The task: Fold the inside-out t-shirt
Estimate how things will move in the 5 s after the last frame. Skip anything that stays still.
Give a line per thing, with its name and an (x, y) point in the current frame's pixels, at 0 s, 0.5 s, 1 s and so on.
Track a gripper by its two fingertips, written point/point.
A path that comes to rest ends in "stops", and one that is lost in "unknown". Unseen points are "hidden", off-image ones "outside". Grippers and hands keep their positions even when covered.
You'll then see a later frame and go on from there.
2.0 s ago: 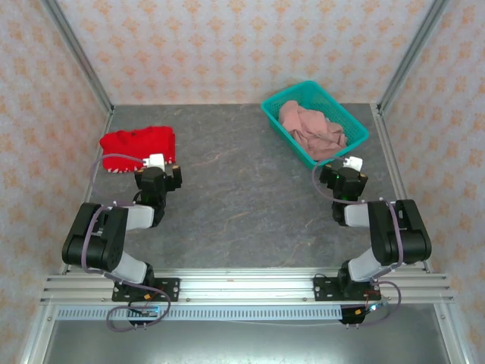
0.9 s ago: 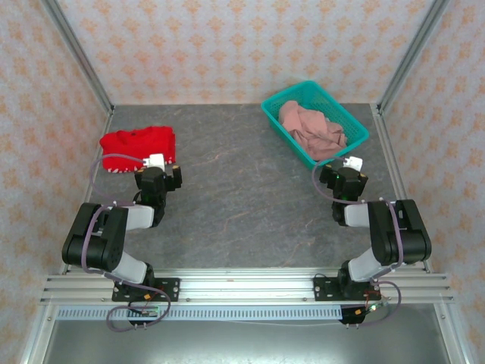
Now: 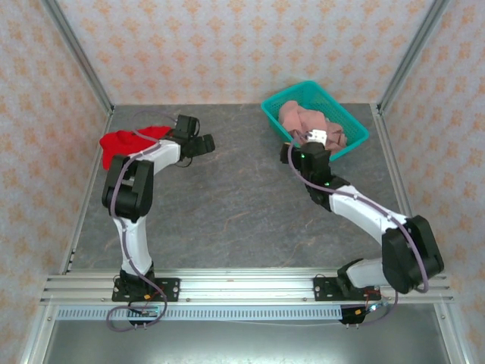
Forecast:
pink t-shirt: (312, 130) (312, 130) (321, 128) (329, 125) (332, 125) (335, 126) (327, 123) (280, 134) (259, 150) (258, 158) (258, 158)
teal plastic basket: (314, 124) (314, 124) (324, 122) (333, 121) (336, 121) (339, 121) (340, 121) (340, 121) (340, 121) (345, 121) (354, 121)
folded red garment: (138, 149) (125, 149) stops
robot's left gripper: (188, 150)/(208, 144) (159, 152)/(176, 140) (177, 150)/(194, 139) (194, 159)/(213, 150) (197, 161)/(217, 153) (196, 163)/(217, 156) (185, 164)/(207, 156) (165, 167)/(188, 158) (190, 168)/(212, 161) (212, 172)/(225, 169) (218, 171)/(220, 170)
robot's right gripper: (290, 145)/(316, 149) (274, 137)/(300, 138) (291, 136)/(307, 133) (320, 140)/(326, 140) (327, 127)/(347, 133) (323, 118)/(336, 124) (321, 77)/(322, 77) (242, 90)/(242, 90) (256, 112)/(275, 114) (319, 131)/(344, 128) (324, 143)/(337, 138)

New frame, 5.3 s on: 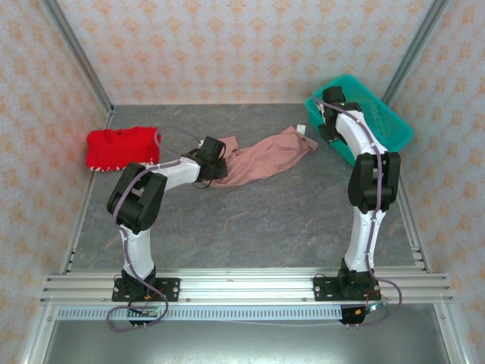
pink t-shirt: (258, 158) (258, 158) (258, 158) (256, 158) (253, 158) (253, 142) (252, 125) (244, 124) (252, 146) (243, 156) (239, 159)
teal plastic basket: (359, 121) (368, 124) (376, 128) stops
robot's left gripper: (218, 171)/(219, 171) (218, 170)/(219, 170) (216, 168)/(217, 167) (214, 163)/(215, 163) (213, 152)/(214, 152) (211, 154)/(212, 154) (187, 122)/(188, 122) (156, 116)/(157, 116) (170, 127)/(174, 126) (181, 164)/(203, 160) (272, 204)/(288, 217)
robot's right gripper: (333, 137)/(339, 135) (345, 131)/(348, 130) (348, 124)/(350, 123) (338, 124)/(355, 119) (288, 137)/(308, 134) (284, 145)/(284, 145) (300, 96)/(300, 96) (312, 100)/(312, 100) (291, 107)/(291, 107) (282, 176)/(301, 178) (310, 150)/(326, 157)

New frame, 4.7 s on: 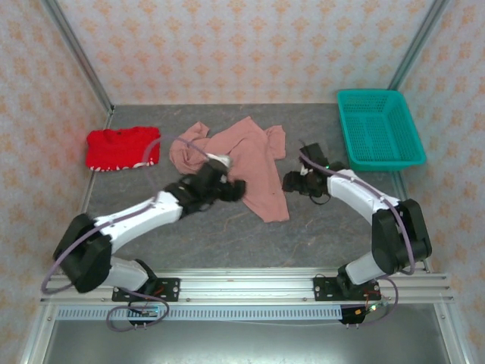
pink t-shirt: (239, 160) (239, 158) (227, 162) (225, 168) (225, 168) (227, 162) (233, 149) (239, 135) (238, 80) (244, 96) (247, 127)
robot's left gripper: (220, 181)/(242, 184) (281, 205)/(290, 215) (211, 192)/(211, 192) (189, 192)/(189, 192) (190, 195)/(190, 195) (186, 190)/(186, 190) (149, 124)/(149, 124) (135, 84)/(135, 84) outside (159, 100)/(159, 100) (205, 215)/(218, 217)
robot's right gripper: (288, 186)/(306, 189) (316, 152)/(332, 159) (301, 146)/(318, 151) (271, 150)/(287, 153) (257, 140)/(270, 141) (256, 138)/(256, 138) (318, 64)/(318, 64) (348, 69)/(349, 69) outside (339, 76)/(339, 76) (330, 181)/(345, 185)

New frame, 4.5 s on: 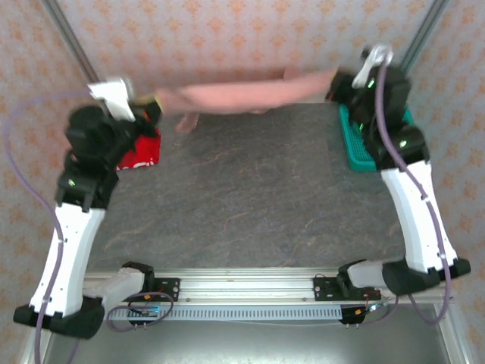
pink t-shirt: (244, 96) (247, 127) (251, 158) (252, 164) (252, 164) (252, 163) (252, 162) (251, 160) stops
robot's left gripper: (157, 96)/(157, 96) (205, 215)/(217, 216) (272, 217)/(280, 231) (281, 219)/(281, 220) (276, 217)/(279, 223) (274, 217)/(275, 219) (270, 188)/(270, 188) (268, 166)/(268, 166) (261, 156)/(261, 156) (256, 157)/(256, 157) (269, 151)/(269, 151)
robot's right gripper: (340, 71)/(340, 71) (331, 181)/(345, 185) (325, 175)/(342, 181) (326, 176)/(343, 182) (322, 181)/(339, 187) (321, 182)/(337, 188) (282, 207)/(294, 207) (258, 204)/(265, 201) (258, 175)/(264, 173) (251, 164)/(259, 162) (243, 169)/(254, 165)

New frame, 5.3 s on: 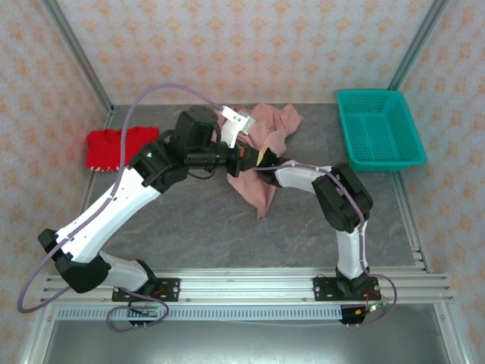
pink t-shirt: (255, 151) (259, 156) (253, 153) (245, 148) (238, 150) (232, 154) (228, 153) (249, 177) (258, 189) (258, 191) (258, 193)
robot's left gripper: (262, 154)/(262, 154) (242, 135)/(242, 135) (248, 126)/(248, 126) (245, 104)/(245, 104) (157, 90)/(157, 90) (181, 132)/(181, 132) (184, 169)/(184, 169) (201, 171)/(218, 168) (247, 186)/(247, 186) (197, 176)/(198, 176) (225, 178)/(244, 181)
robot's right gripper: (243, 145)/(257, 143) (251, 157)/(267, 155) (245, 154)/(262, 148) (243, 157)/(258, 149) (257, 158)/(257, 158) (236, 137)/(236, 137) (258, 105)/(258, 105) (274, 156)/(274, 156) (281, 133)/(281, 133) (306, 126)/(306, 126) (299, 176)/(300, 176)

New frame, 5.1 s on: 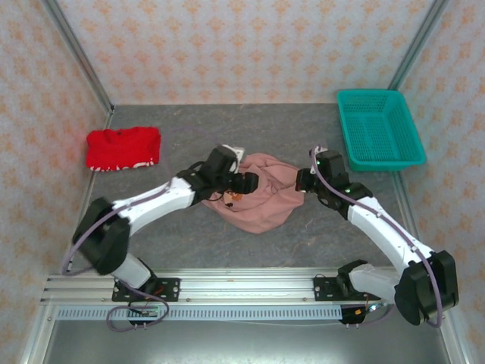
pink t-shirt: (258, 193) (258, 170) (253, 177) (256, 191) (256, 188) (256, 186) (250, 188) (245, 203) (245, 203) (249, 199) (249, 199)
robot's left gripper: (237, 176)/(255, 180) (220, 146)/(220, 146) (187, 193)/(190, 192) (227, 182)/(243, 186) (220, 193)/(220, 193) (216, 186)/(216, 186) (200, 157)/(200, 157) (189, 206)/(206, 204) (203, 205)/(221, 205) (216, 198)/(234, 203) (221, 206)/(237, 213)
robot's right gripper: (300, 175)/(300, 175) (308, 123)/(309, 123) (310, 179)/(310, 179) (299, 205)/(300, 205) (254, 197)/(270, 189) (271, 156)/(271, 156) (264, 156)/(264, 156) (258, 194)/(270, 191) (243, 191)/(249, 189) (236, 140)/(243, 139) (261, 200)/(273, 197)

